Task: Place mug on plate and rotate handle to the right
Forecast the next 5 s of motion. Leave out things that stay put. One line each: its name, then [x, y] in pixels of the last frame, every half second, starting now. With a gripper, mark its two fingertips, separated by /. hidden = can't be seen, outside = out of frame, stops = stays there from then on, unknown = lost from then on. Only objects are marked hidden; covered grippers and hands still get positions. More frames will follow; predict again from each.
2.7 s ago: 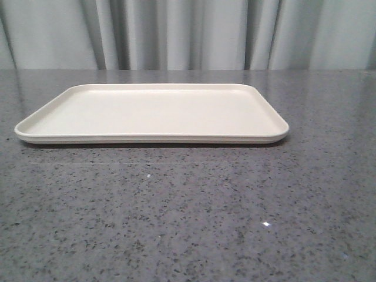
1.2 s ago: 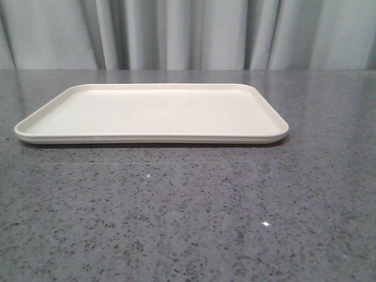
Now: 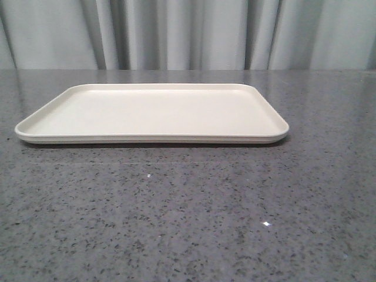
white smiley mug with black handle: hidden hidden hidden hidden hidden hidden hidden hidden hidden [94, 13] [131, 50]

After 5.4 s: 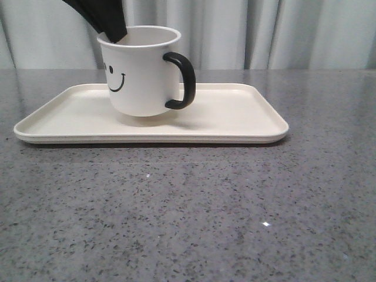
white smiley mug with black handle: [145, 71] [150, 83] [151, 85] [154, 86] stops
left gripper: [113, 39]/[120, 39] [119, 54]/[126, 54] [119, 57]/[129, 56] [115, 63]/[134, 63] outside outside outside outside outside outside outside

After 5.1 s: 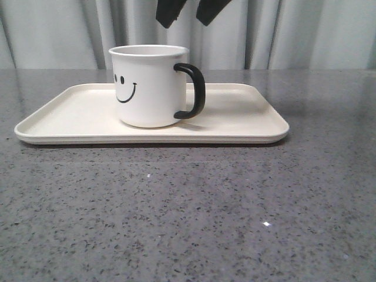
white smiley mug with black handle: [154, 86] [154, 86] [154, 86] [161, 84] [162, 45] [162, 2] [163, 22] [162, 52] [163, 65] [163, 70] [163, 85]
right gripper: [164, 25]/[203, 23] [156, 58]/[195, 56] [156, 70]/[192, 68] [173, 67]/[180, 65] [172, 55]/[180, 52] outside outside [158, 32]/[167, 29] [159, 46]/[168, 43] [159, 52]/[168, 49] [159, 67]/[167, 63]

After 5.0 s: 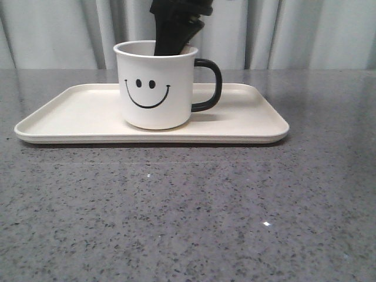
right gripper: [159, 67]/[167, 63] [158, 67]/[167, 64] [158, 68]/[167, 64] [158, 68]/[167, 65] [158, 68]/[167, 65] [157, 68]/[167, 65] [156, 69]/[172, 63] [148, 38]/[164, 32] outside outside outside

